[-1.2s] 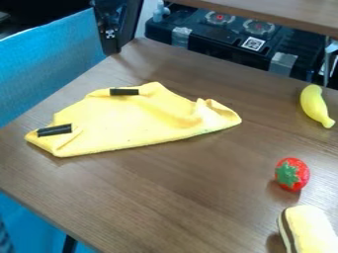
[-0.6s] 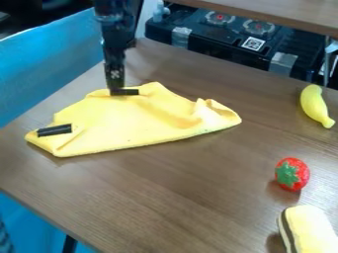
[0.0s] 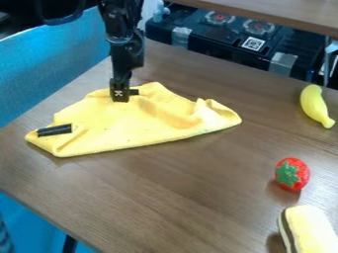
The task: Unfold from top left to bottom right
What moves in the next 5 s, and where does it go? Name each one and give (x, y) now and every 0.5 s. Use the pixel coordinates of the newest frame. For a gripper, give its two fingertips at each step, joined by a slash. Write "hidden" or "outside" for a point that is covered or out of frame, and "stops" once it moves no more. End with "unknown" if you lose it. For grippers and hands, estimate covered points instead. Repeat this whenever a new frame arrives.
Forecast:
yellow cloth: (132, 120) (132, 120) (132, 120) (132, 120) (133, 121) (133, 121) (133, 125) (130, 129) (124, 143) (119, 156) (115, 168)
black robot gripper: (120, 101)/(124, 85) (121, 101)/(124, 88) (121, 101)/(124, 91) (121, 102)/(123, 93) (126, 99)/(128, 92) (133, 103)/(135, 97) (127, 141)/(129, 133) (119, 172)/(122, 163) (114, 204)/(119, 194) (105, 223)/(111, 212) (102, 242)/(109, 231)

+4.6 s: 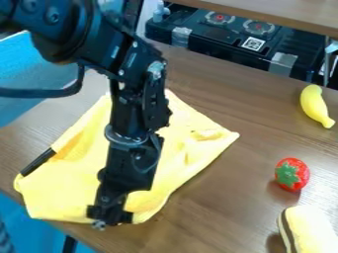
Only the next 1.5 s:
yellow cloth: (118, 158) (115, 170) (114, 178) (115, 182)
black robot gripper: (104, 227)/(110, 216) (101, 246)/(109, 234) (101, 251)/(112, 244) (103, 236)/(131, 216)

